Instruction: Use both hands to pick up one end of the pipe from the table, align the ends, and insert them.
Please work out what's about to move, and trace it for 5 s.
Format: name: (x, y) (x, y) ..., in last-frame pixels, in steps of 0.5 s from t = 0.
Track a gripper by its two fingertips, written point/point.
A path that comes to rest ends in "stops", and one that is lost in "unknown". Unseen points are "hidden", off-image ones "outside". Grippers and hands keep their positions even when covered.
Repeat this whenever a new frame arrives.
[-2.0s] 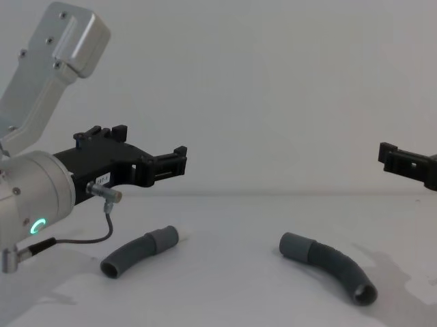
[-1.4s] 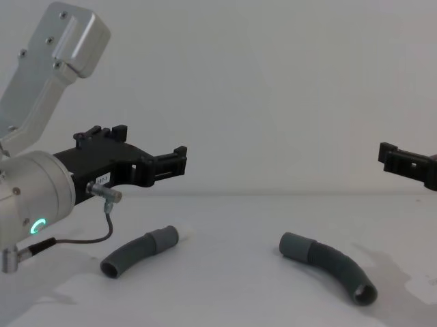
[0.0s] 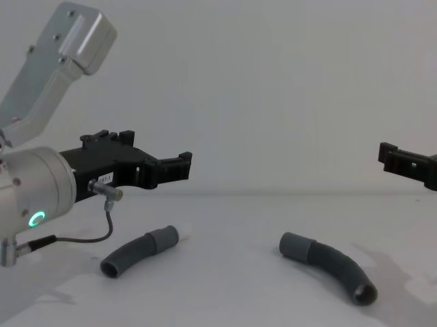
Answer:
robot's left gripper: (132, 135)/(187, 158) (136, 154)/(185, 175) (132, 169)/(179, 187) (127, 187)/(172, 204) (123, 203)/(166, 221) (125, 215)/(166, 235) (134, 222)/(174, 241) (139, 226)/(179, 244) (143, 230)/(180, 248) (151, 235)/(172, 245) (154, 237)/(168, 244)

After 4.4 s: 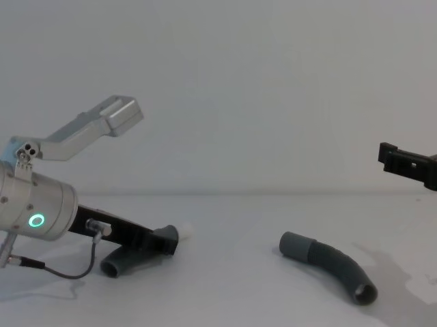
robot's right gripper: (383, 151)/outside (383, 151)/outside (380, 153)/outside (351, 190)/(407, 171) (319, 232)/(371, 210) (295, 230)/(347, 209) (293, 240)/(343, 217) (294, 264)/(343, 241) (298, 255)/(347, 236) (300, 264)/(350, 247) (302, 274)/(351, 256)

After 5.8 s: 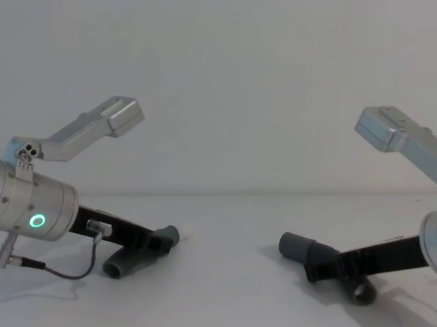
gray hose with white connector: (145, 249) (145, 249) (145, 249) (145, 249) (145, 249) (145, 249) (145, 240) (146, 217) (149, 189) (145, 168) (156, 158)
gray hose with socket end: (330, 262) (330, 262) (330, 262) (330, 263) (329, 263) (329, 263) (327, 258) (321, 241) (316, 223) (318, 220) (313, 208)
robot's left gripper: (154, 237)/(168, 244) (154, 237)/(168, 244) (154, 237)/(168, 244) (154, 237)/(168, 244) (154, 237)/(168, 244) (154, 237)/(168, 244) (154, 233)/(168, 240) (155, 201)/(170, 208) (160, 178)/(173, 186) (160, 156)/(169, 167) (172, 146)/(178, 160)
robot's right gripper: (309, 274)/(345, 262) (311, 274)/(342, 263) (314, 273)/(340, 264) (317, 273)/(338, 265) (320, 272)/(336, 266) (321, 271)/(336, 266) (320, 270)/(335, 264) (311, 242)/(325, 237) (307, 232)/(319, 224) (310, 229)/(320, 218) (304, 217)/(313, 205)

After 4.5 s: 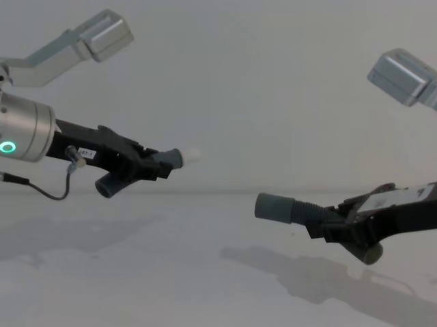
gray hose with white connector: (145, 168) (156, 158) (160, 159) (164, 162) (166, 164) (165, 164) (165, 164) (165, 164) (166, 165) (167, 165) (170, 166)
gray hose with socket end: (318, 220) (313, 208) (310, 201) (307, 195) (305, 191) (304, 187) (302, 184) (302, 181) (301, 179) (301, 177) (300, 176)
robot's left gripper: (160, 156)/(169, 167) (172, 146)/(178, 160) (185, 147)/(187, 164) (186, 152)/(187, 169) (188, 153)/(188, 170) (187, 154)/(188, 171) (186, 154)/(187, 171) (184, 153)/(185, 170) (183, 155)/(184, 172) (187, 154)/(188, 171) (192, 155)/(192, 172)
robot's right gripper: (310, 229)/(320, 218) (304, 217)/(313, 205) (297, 208)/(306, 196) (296, 204)/(305, 193) (295, 200)/(304, 189) (295, 194)/(304, 183) (294, 191)/(303, 181) (292, 191)/(301, 181) (289, 186)/(298, 176) stops

